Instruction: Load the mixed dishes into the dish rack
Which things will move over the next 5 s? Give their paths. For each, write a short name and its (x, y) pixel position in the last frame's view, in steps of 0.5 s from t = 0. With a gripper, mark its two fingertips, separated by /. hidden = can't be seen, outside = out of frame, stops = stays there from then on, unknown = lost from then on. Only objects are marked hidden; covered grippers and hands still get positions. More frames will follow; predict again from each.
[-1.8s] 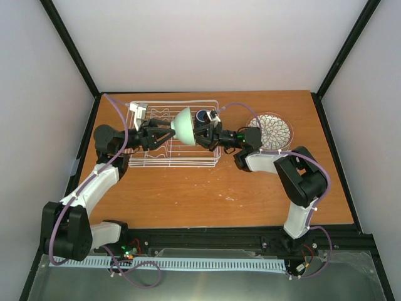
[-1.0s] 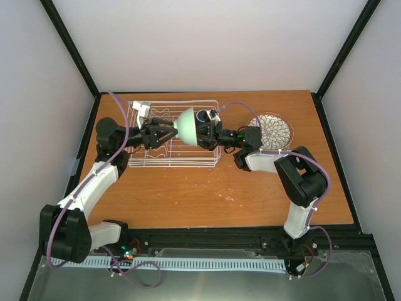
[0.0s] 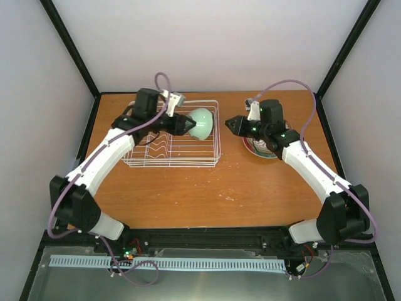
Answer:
pale green bowl: (200, 124) (201, 139) (202, 144) (203, 148) stops
robot's left gripper: (185, 120)/(195, 124) (191, 131)/(202, 137) (192, 139)/(202, 145) (200, 142)/(210, 148) (198, 141)/(210, 148) (190, 127)/(209, 138) (187, 112)/(209, 123) (187, 116)/(209, 127) (187, 117)/(207, 128) (186, 117)/(206, 127) (198, 118)/(217, 129)
robot's right gripper: (227, 122)/(230, 123) (248, 132)/(253, 133) (255, 134)/(260, 134) (258, 134)/(264, 135) (261, 135)/(267, 136) (270, 137)/(277, 138) (286, 149)/(292, 152) (284, 143)/(289, 146) (283, 145)/(288, 148) (286, 142)/(286, 143) (289, 138)/(290, 138)

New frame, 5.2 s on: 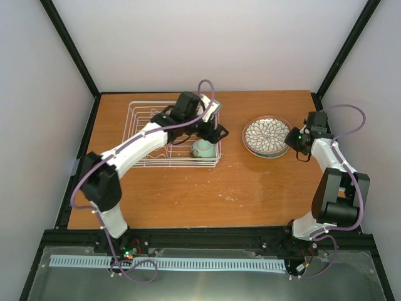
petal-patterned plate with brown rim: (268, 135) (268, 137) (267, 138) (265, 138) (263, 137) (261, 136) (261, 138) (253, 137) (232, 125) (181, 99) (156, 96)
cream plate with bird design: hidden hidden hidden hidden hidden (269, 132) hidden hidden (267, 140) stops
robot's left gripper: (211, 123)/(227, 133) (233, 130)/(246, 138) (241, 128)/(252, 135) (242, 135)/(249, 139) (243, 133)/(246, 134) (244, 128)/(244, 128) (244, 132)/(245, 132) (237, 122)/(238, 122) (222, 113)/(222, 114) (145, 90)/(146, 90) (136, 97)/(137, 97)
robot's right gripper: (289, 141)/(289, 141) (288, 146)/(288, 146) (288, 147)/(288, 147) (285, 148)/(285, 148) (281, 152)/(281, 152) (277, 153)/(277, 153) (277, 149)/(280, 152) (276, 140)/(280, 143) (271, 136)/(275, 137) (284, 140)/(289, 143) (283, 141)/(288, 143)

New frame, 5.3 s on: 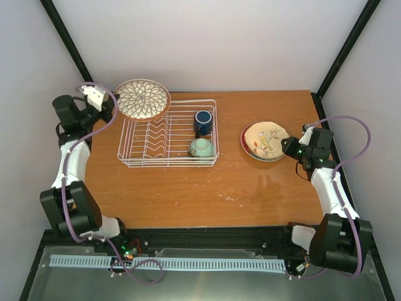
petal-patterned plate with brown rim: (142, 100) (144, 101) (145, 102) (154, 103) (158, 108) (152, 104) (150, 91) (154, 97) (156, 105) (157, 111) (157, 112)
white wire dish rack: (170, 133) (170, 133) (170, 133) (170, 133) (169, 130) (169, 128) (169, 128) stops
robot's left gripper: (118, 94)/(119, 95) (123, 95)/(123, 96) (123, 93)/(124, 94) (134, 92)/(134, 93) (138, 99)/(138, 99) (132, 95)/(132, 96) (129, 83)/(129, 84) (135, 90)/(136, 91) (138, 98)/(138, 99) (137, 103)/(140, 107) (133, 96)/(143, 108)

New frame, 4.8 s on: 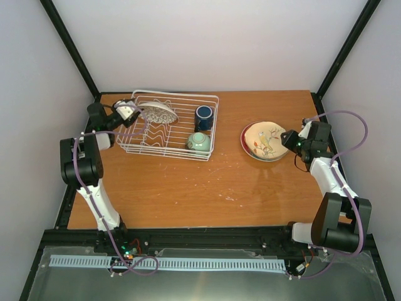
cream plate with bird design: (267, 140) (267, 140) (267, 140) (267, 140) (267, 140) (267, 140) (267, 140) (266, 139) (265, 140) (267, 145) (267, 150)
robot's left gripper: (135, 99)/(143, 109) (126, 84)/(140, 99) (123, 71)/(140, 88) (165, 79)/(177, 96) (178, 91)/(188, 108) (189, 99)/(198, 116) (189, 100)/(199, 117) (191, 101)/(200, 117) (202, 105)/(210, 120) (236, 121)/(242, 133) (238, 122)/(245, 134)
robot's right gripper: (282, 135)/(286, 137) (281, 135)/(285, 138) (285, 141)/(289, 143) (284, 146)/(287, 148) (288, 144)/(292, 147) (287, 147)/(291, 150) (284, 149)/(288, 152) (285, 147)/(286, 148) (287, 143)/(287, 143) (288, 150)/(288, 151) (289, 156)/(290, 156)

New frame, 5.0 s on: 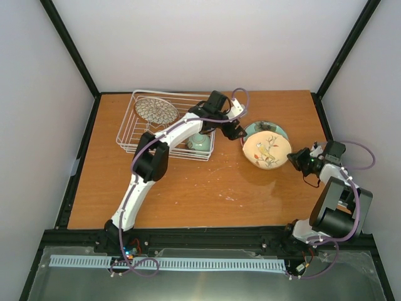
cream plate with bird design: (267, 150) (266, 148) (265, 145) (263, 142) (263, 139) (260, 132) (211, 94) (184, 97) (159, 102) (151, 109) (150, 112)
robot's left gripper: (238, 123)/(245, 134) (242, 131)/(248, 140) (246, 138)/(250, 145) (248, 141)/(250, 143) (246, 139)/(247, 139) (247, 126)/(248, 127) (193, 91)/(194, 92) (146, 93)/(147, 95) (132, 96)/(133, 98) (134, 106)/(135, 107) (132, 106)/(133, 108)
robot's right gripper: (289, 155)/(289, 156) (287, 152)/(287, 153) (286, 151)/(286, 152) (286, 147)/(286, 147) (283, 146)/(283, 147) (282, 141)/(284, 144) (287, 139)/(289, 142) (287, 140)/(288, 143) (286, 143)/(288, 145) stops

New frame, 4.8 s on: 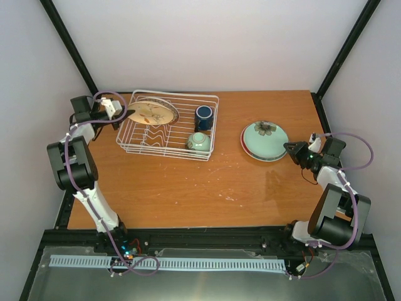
cream plate with bird design: (150, 113) (150, 112) (153, 119) (156, 123) (154, 124) stops
robot's left gripper: (133, 108)/(133, 110) (132, 106)/(133, 107) (136, 113)/(136, 115) (141, 117)/(142, 120) (140, 113)/(143, 123) (134, 100)/(142, 118) (119, 68)/(135, 92) (151, 74)/(162, 102) (194, 94)/(200, 115) (216, 101)/(224, 118) (214, 104)/(223, 120)
robot's right gripper: (285, 145)/(287, 147) (286, 144)/(287, 147) (286, 144)/(287, 147) (285, 144)/(287, 147) (285, 144)/(286, 147) (284, 145)/(285, 148) (286, 148)/(287, 150) (290, 151)/(292, 154) (285, 155)/(288, 158) (284, 147)/(287, 150) (282, 149)/(284, 152)

